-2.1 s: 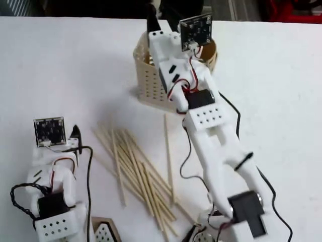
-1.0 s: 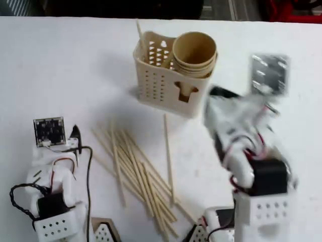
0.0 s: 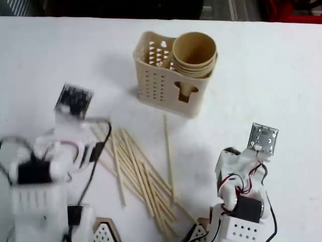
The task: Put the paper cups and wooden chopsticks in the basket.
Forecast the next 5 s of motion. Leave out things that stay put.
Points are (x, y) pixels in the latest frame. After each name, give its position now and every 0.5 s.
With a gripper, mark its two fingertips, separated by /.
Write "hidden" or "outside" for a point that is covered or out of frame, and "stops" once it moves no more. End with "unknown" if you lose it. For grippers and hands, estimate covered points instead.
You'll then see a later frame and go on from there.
wooden chopstick: (118, 161) (118, 161) (114, 163) (111, 164) (110, 164) (110, 162) (116, 152) (110, 145) (103, 144) stops
wooden chopstick: (138, 172) (138, 172) (128, 171) (118, 169) (115, 166) (110, 159) (102, 134) hidden hidden (165, 58) (164, 59)
wooden chopstick: (150, 188) (150, 188) (148, 188) (140, 188) (128, 190) (119, 191) (122, 192) stops
wooden chopstick: (156, 203) (156, 203) (156, 203) (150, 201) (140, 197) (132, 194) stops
left gripper: (80, 139)/(102, 143) (99, 144)/(123, 150) (111, 146)/(129, 151) (116, 145)/(127, 147) (119, 142)/(126, 144) (119, 133)/(123, 134) (113, 100)/(117, 101) (133, 42)/(138, 42) (157, 2)/(163, 1) (150, 18)/(163, 18) (127, 54)/(144, 58)

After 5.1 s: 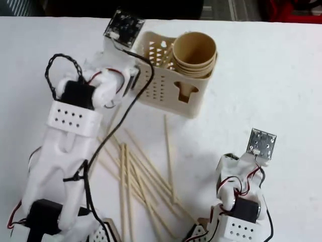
wooden chopstick: (103, 144) (103, 144) (103, 144) (98, 143) hidden hidden hidden hidden hidden (170, 54) (169, 53)
wooden chopstick: (164, 59) (164, 59) (164, 59) (164, 59) (164, 59) (164, 59) (164, 59) (164, 59) (165, 61) (167, 68) (168, 68)
left gripper: (121, 65)/(138, 69) (105, 110)/(127, 117) (100, 122)/(122, 127) (101, 122)/(109, 124) (98, 108)/(103, 109) (104, 71)/(108, 72) (125, 33)/(131, 33) (147, 2)/(153, 1) (155, 5)/(163, 5) (146, 24)/(161, 26) (108, 36)/(117, 37)
right gripper: (225, 154)/(230, 153) (225, 154)/(230, 153) (225, 154)/(230, 153) (225, 154)/(230, 153) (225, 154)/(230, 153) (224, 156)/(230, 155) (224, 156)/(230, 155) (224, 156)/(230, 155) (224, 155)/(230, 154) (225, 151)/(231, 149) (226, 147)/(232, 145)

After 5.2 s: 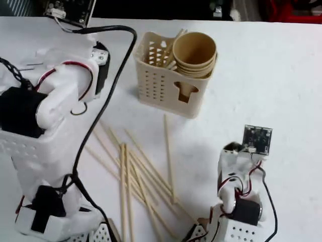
wooden chopstick: (144, 166) (144, 166) (144, 166) (144, 166) (144, 166) (144, 166) (145, 165) (146, 161) (143, 139) (134, 90) (136, 53)
wooden chopstick: (169, 158) (169, 158) (169, 158) (169, 158) (169, 158) (169, 158) (170, 158) (174, 158) (179, 157) stops
left gripper: (93, 41)/(100, 42) (58, 75)/(78, 71) (53, 103)/(69, 101) (44, 120)/(59, 119) (45, 130)/(59, 128) (48, 133)/(61, 132) stops
right gripper: (226, 145)/(233, 143) (224, 132)/(234, 131) (203, 130)/(215, 127) (161, 144)/(173, 138) (136, 158)/(148, 149) (132, 161)/(143, 152) (134, 157)/(142, 151) (136, 151)/(140, 148) (133, 128)/(138, 125) (127, 81)/(133, 79) (130, 43)/(138, 42)

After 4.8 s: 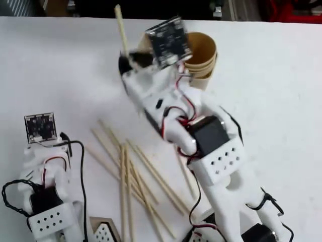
wooden chopstick: (129, 60) (147, 41) (161, 29) (157, 46) (155, 53) (155, 53) (155, 53) (155, 53) (155, 53) (155, 53) hidden
wooden chopstick: (179, 157) (179, 157) (179, 157) (179, 157) (179, 157) (178, 157) (175, 158) (173, 159) (160, 135) (149, 95) (154, 57)
right gripper: (123, 53)/(130, 52) (142, 28)/(150, 28) (158, 18)/(167, 20) (162, 74)/(174, 72) (162, 126)/(175, 120) (161, 146)/(174, 141) (163, 148)/(172, 144) (164, 150)/(170, 147) (156, 134)/(161, 131) (148, 101)/(153, 98) (151, 60)/(157, 57)

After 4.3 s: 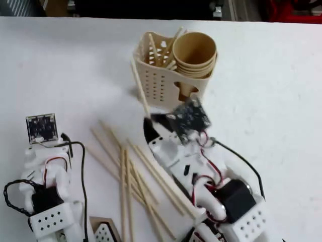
beige plastic basket: (174, 75) (174, 75) (174, 75) (175, 82) (177, 91) (178, 96) (176, 89) (173, 79) (172, 73) (172, 71) (172, 70)
stack of paper cups: (194, 58) (194, 58) (194, 58) (198, 70) (203, 84) (206, 92) (201, 84) (194, 70) (191, 61) (191, 56) (191, 52)
wooden chopstick: (169, 52) (169, 52) (169, 52) (169, 64) (170, 78) (170, 86) hidden hidden hidden hidden (166, 54)
wooden chopstick: (147, 110) (152, 72) (157, 34) (161, 52) (166, 84) (165, 99) (151, 86) (137, 66) (135, 53) (138, 49) (139, 46)
left gripper: (49, 134)/(62, 133) (51, 135)/(63, 134) (53, 136)/(64, 135) (56, 135)/(70, 135) (61, 135)/(78, 134) (63, 134)/(82, 134) (63, 134)/(82, 134) (65, 137)/(84, 137) stops
right gripper: (146, 118)/(152, 114) (150, 76)/(156, 74) (153, 35)/(159, 33) (157, 53)/(162, 52) (160, 87)/(165, 86) (157, 95)/(162, 93) (141, 75)/(147, 74) (131, 57)/(136, 55) (134, 55)/(141, 53) (143, 67)/(153, 64) (155, 81)/(167, 77)

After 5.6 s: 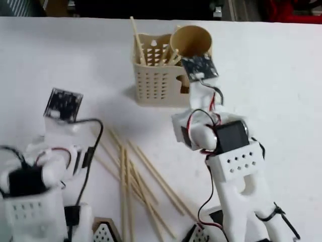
wooden chopstick: (121, 165) (121, 165) (121, 165) (123, 165) (117, 158) (111, 142) (109, 98) (111, 61) (130, 52) (150, 43) (162, 54)
wooden chopstick: (123, 193) (123, 193) (123, 193) (116, 194) (109, 197) (104, 199) stops
wooden chopstick: (130, 194) (130, 194) (130, 194) (129, 189) (123, 185) (120, 183) (124, 185) (128, 187) stops
left gripper: (69, 144)/(93, 149) (91, 149)/(120, 151) (108, 162)/(134, 170) (116, 158)/(129, 161) (115, 142)/(123, 144) (113, 121)/(117, 122) (109, 83)/(114, 84) (109, 49)/(115, 49) (128, 27)/(139, 25) (147, 6)/(162, 2) (127, 24)/(144, 24)
right gripper: (179, 121)/(191, 117) (192, 126)/(202, 125) (194, 125)/(204, 124) (194, 125)/(204, 124) (194, 125)/(204, 124) (194, 125)/(204, 124) (195, 125)/(205, 124) (195, 125)/(206, 123) (197, 124)/(207, 123) (198, 124)/(208, 123) (201, 123)/(211, 122)

